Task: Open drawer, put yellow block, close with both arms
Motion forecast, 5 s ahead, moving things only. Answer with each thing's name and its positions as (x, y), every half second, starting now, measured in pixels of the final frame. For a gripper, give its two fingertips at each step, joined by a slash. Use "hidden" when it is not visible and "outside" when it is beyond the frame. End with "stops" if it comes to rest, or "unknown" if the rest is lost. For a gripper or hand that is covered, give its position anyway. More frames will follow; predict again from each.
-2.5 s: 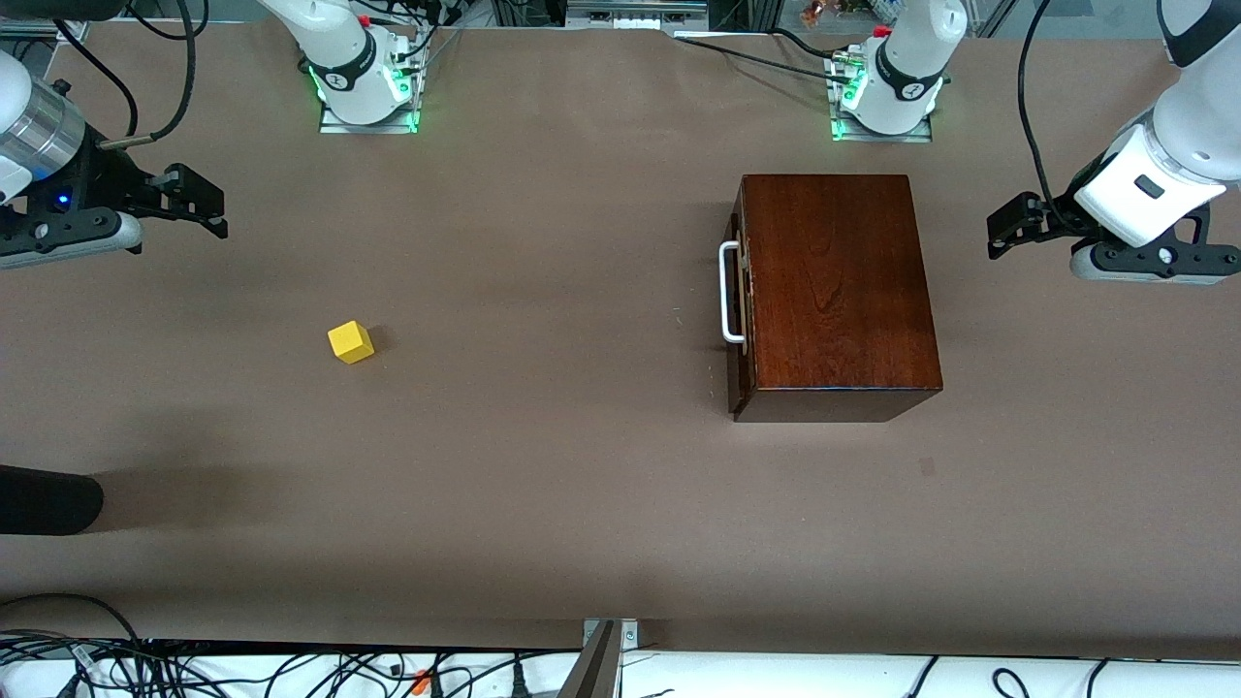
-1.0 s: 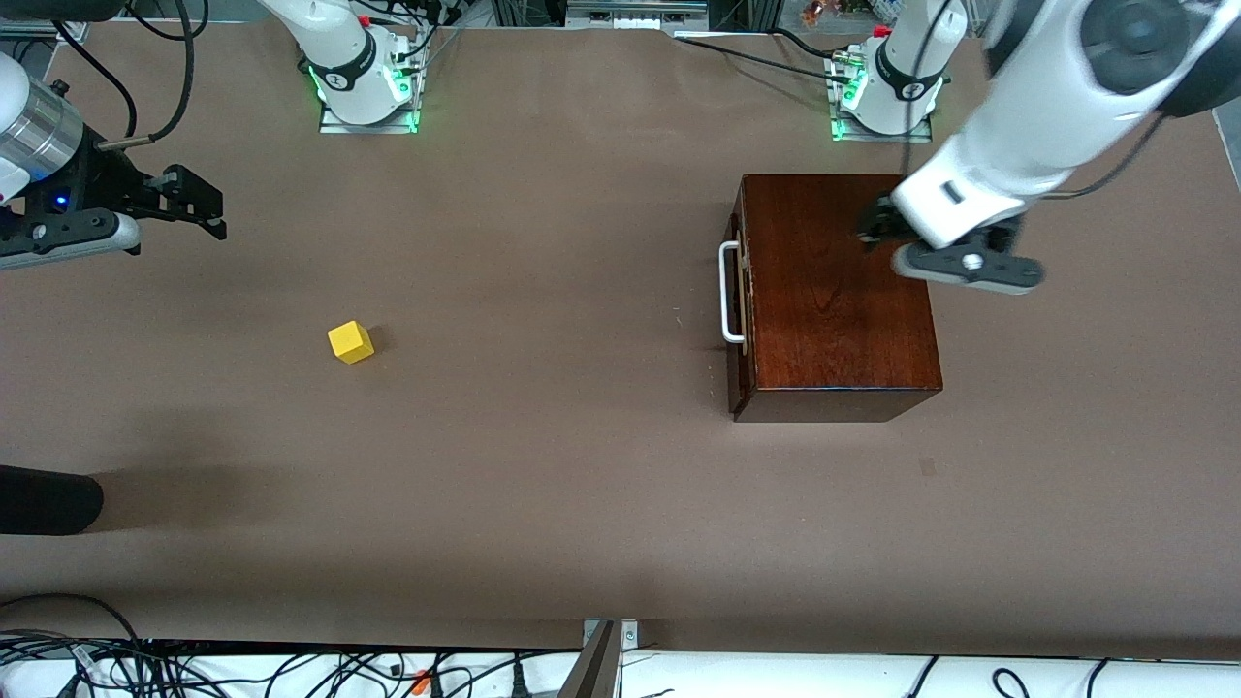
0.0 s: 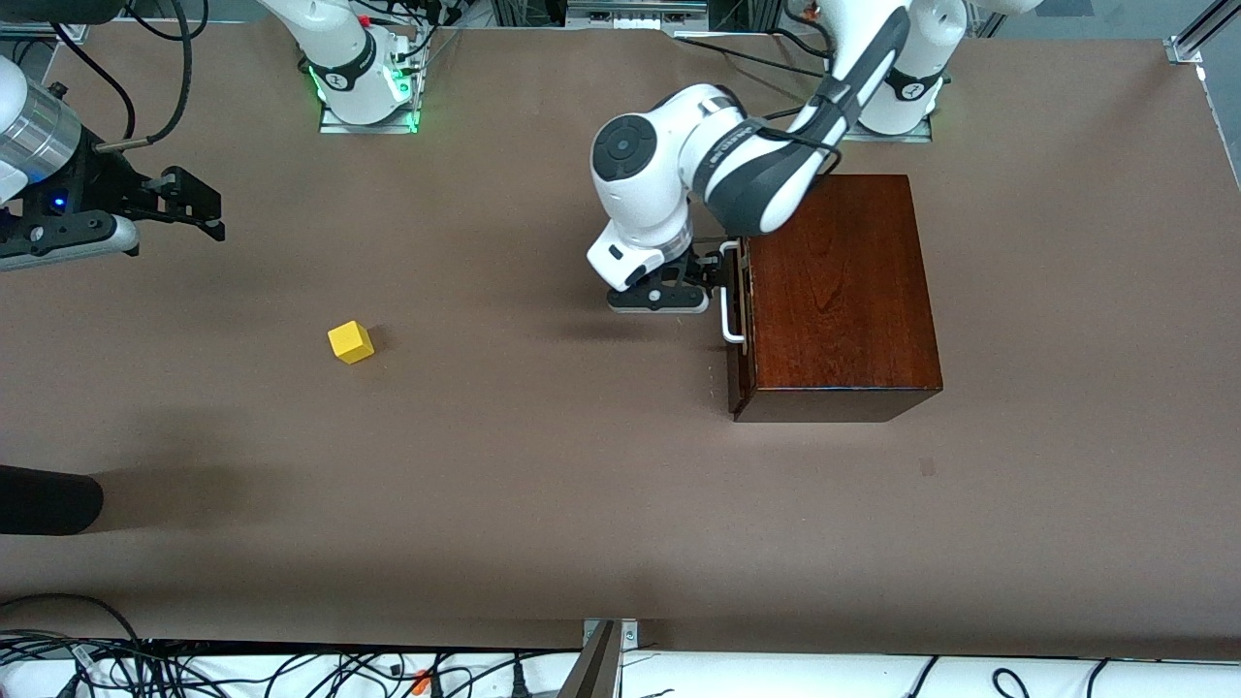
yellow block: (351, 341) (351, 341) (351, 341) (351, 341) (351, 341) (351, 341) (351, 341) (351, 341) (346, 344) (330, 359) (335, 374)
wooden drawer with white handle: (818, 295) (818, 295) (818, 295) (818, 295) (818, 295) (816, 295) (803, 295) (789, 295) (780, 295) stops
robot's left gripper: (651, 291)/(708, 291) (660, 292)/(714, 290) (671, 295)/(724, 291) (685, 308)/(736, 304) (685, 302)/(736, 298) (678, 305)/(728, 300) (656, 304)/(707, 299) (637, 305)/(690, 301) (628, 305)/(681, 301) stops
robot's right gripper: (140, 249)/(218, 235) (141, 257)/(220, 244) (159, 278)/(235, 264) (235, 325)/(297, 306) (317, 362)/(368, 341) (331, 359)/(378, 336) (323, 363)/(368, 339) (329, 357)/(368, 336) (327, 355)/(354, 339) (314, 368)/(341, 353) (297, 385)/(327, 365)

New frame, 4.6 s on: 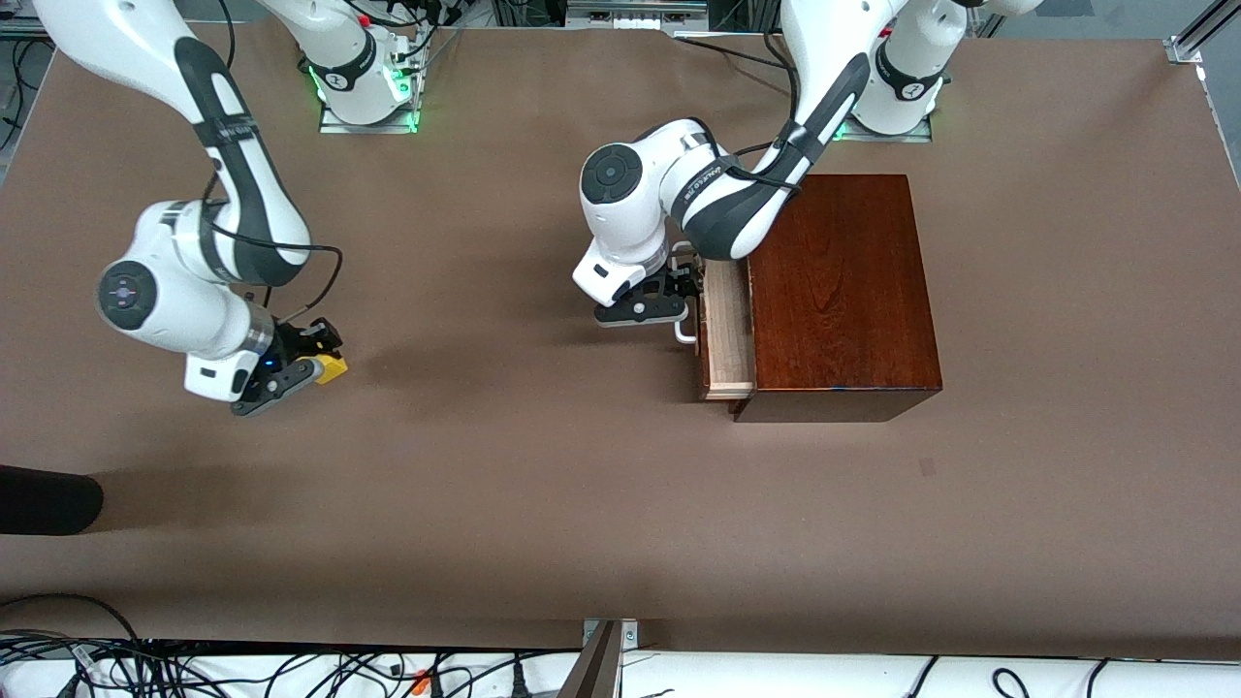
yellow block: (326, 363) (337, 376) (345, 378) hidden hidden hidden (663, 268) (678, 254) (696, 250) (702, 264) (701, 274)
wooden drawer with white handle: (776, 295) (769, 295) (757, 295) stops
robot's left gripper: (624, 305)/(677, 301) (624, 305)/(677, 299) (598, 291)/(652, 288) (617, 277)/(673, 273) (720, 278)/(791, 276) (872, 269)/(953, 278) (995, 257)/(1075, 267) (1010, 270)/(1086, 276) (1015, 261)/(1091, 266) stops
robot's right gripper: (306, 371)/(333, 355) (305, 386)/(335, 365) (329, 385)/(358, 362) (326, 384)/(355, 361) (331, 383)/(360, 359) (446, 348)/(468, 319) (590, 303)/(602, 272) (681, 264)/(686, 233) (696, 256)/(699, 226) (706, 278)/(707, 251) (702, 291)/(701, 265)

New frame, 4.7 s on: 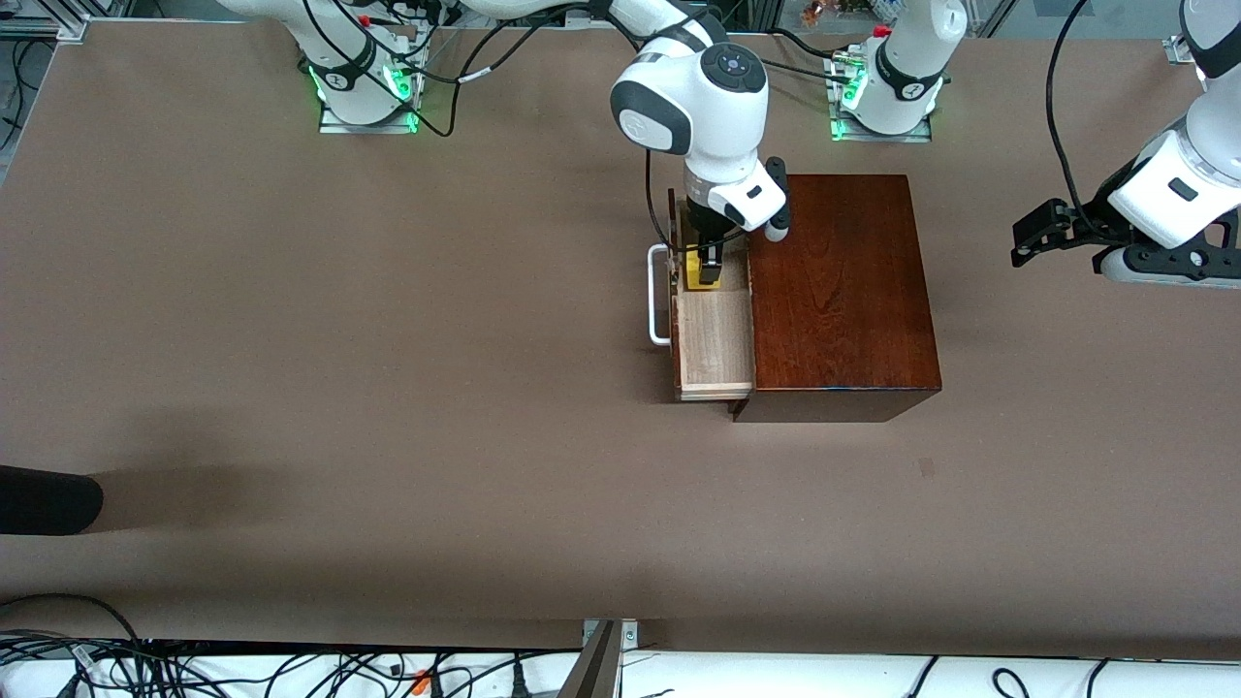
yellow block: (702, 271) (701, 275) (700, 278) (700, 279) (700, 279) (700, 279) hidden (700, 279) (700, 279) (715, 279) (736, 279)
wooden drawer with white handle: (750, 295) (750, 295) (750, 295) (750, 295) (750, 295) (750, 295) (750, 295) (750, 295) (750, 295) (765, 295) (788, 295)
robot's left gripper: (1017, 260)/(1092, 265) (1016, 259)/(1091, 265) (1015, 259)/(1090, 265) (1012, 256)/(1089, 262) (998, 239)/(1075, 247) (927, 244)/(996, 269) (746, 241)/(788, 294) (640, 252)/(652, 311) (622, 270)/(622, 324) (653, 269)/(652, 322) (682, 270)/(682, 324)
robot's right gripper: (706, 281)/(706, 254) (701, 294)/(701, 267) (697, 304)/(696, 264) (692, 294)/(697, 245) (579, 301)/(612, 244) (285, 328)/(359, 275) (161, 258)/(243, 225) (182, 235)/(259, 218) (166, 234)/(243, 222) (158, 233)/(235, 226) (149, 235)/(228, 229)

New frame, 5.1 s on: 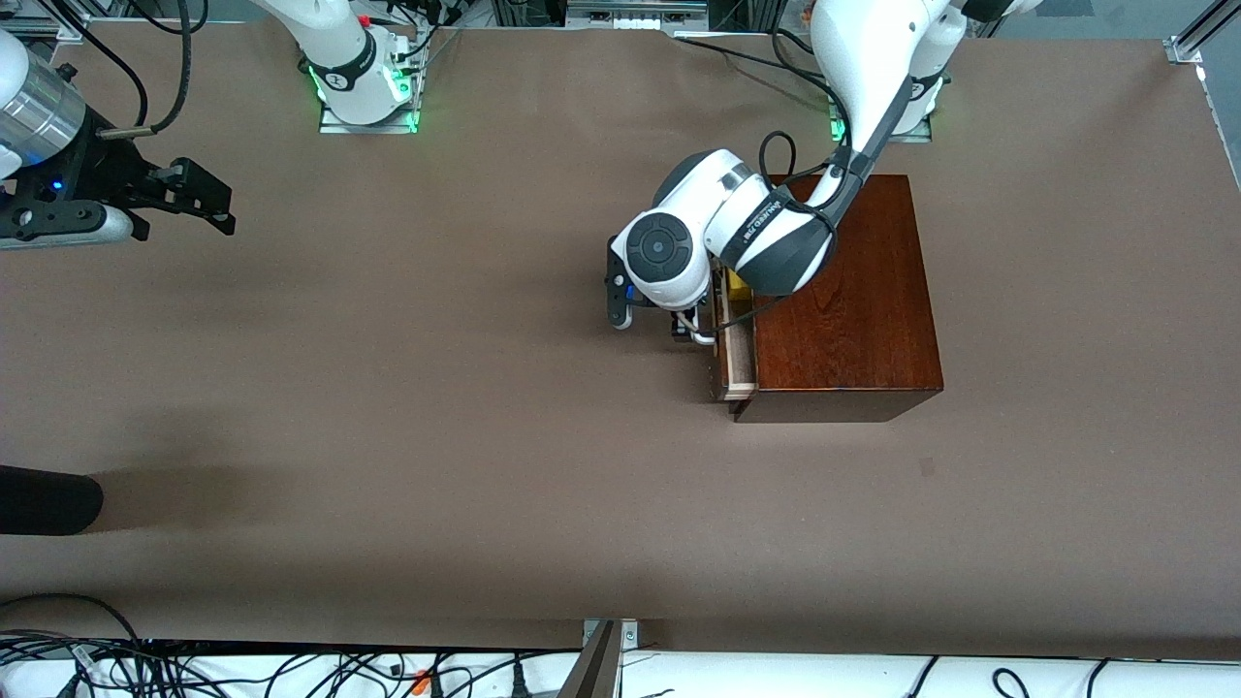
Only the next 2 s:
robot's left gripper: (687, 269)/(688, 323) (711, 276)/(715, 332) (711, 260)/(727, 318) (786, 246)/(840, 295) (960, 270)/(1041, 293)

